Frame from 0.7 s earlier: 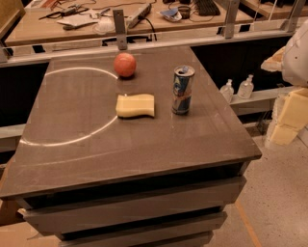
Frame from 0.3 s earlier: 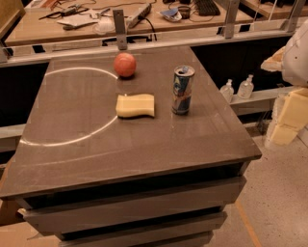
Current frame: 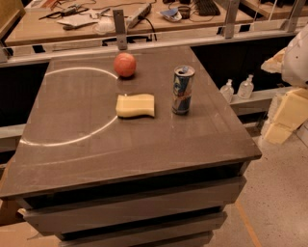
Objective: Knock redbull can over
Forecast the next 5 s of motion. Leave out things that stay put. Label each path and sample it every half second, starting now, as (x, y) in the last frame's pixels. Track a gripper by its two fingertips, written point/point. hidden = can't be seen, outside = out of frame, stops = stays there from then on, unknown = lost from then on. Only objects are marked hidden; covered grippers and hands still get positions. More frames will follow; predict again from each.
white robot gripper with yellow fingers: (262, 144)/(262, 68) (233, 155)/(253, 92) (210, 147)/(243, 97) (195, 134)/(235, 92) (192, 128)/(235, 85) (182, 119)/(228, 78) (176, 115)/(221, 76) (170, 112)/(214, 74) (168, 104)/(201, 76) (168, 96)/(188, 79) (167, 90)/(182, 77)

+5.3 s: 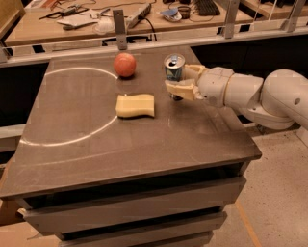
blue and silver Red Bull can: (175, 77) (174, 71) (173, 68) (175, 69) (181, 75) (187, 81) (186, 91) (182, 103) (178, 114) (168, 120) (160, 120)
white robot gripper with yellow fingers: (166, 83)/(178, 68) (165, 79)/(176, 62) (165, 79)/(175, 59) (170, 82)/(175, 60) (179, 89)/(176, 67) (189, 95)/(177, 73) (191, 104)/(174, 85) (188, 114)/(168, 98) (186, 124)/(162, 112) (191, 132)/(152, 106) (200, 132)/(144, 84)

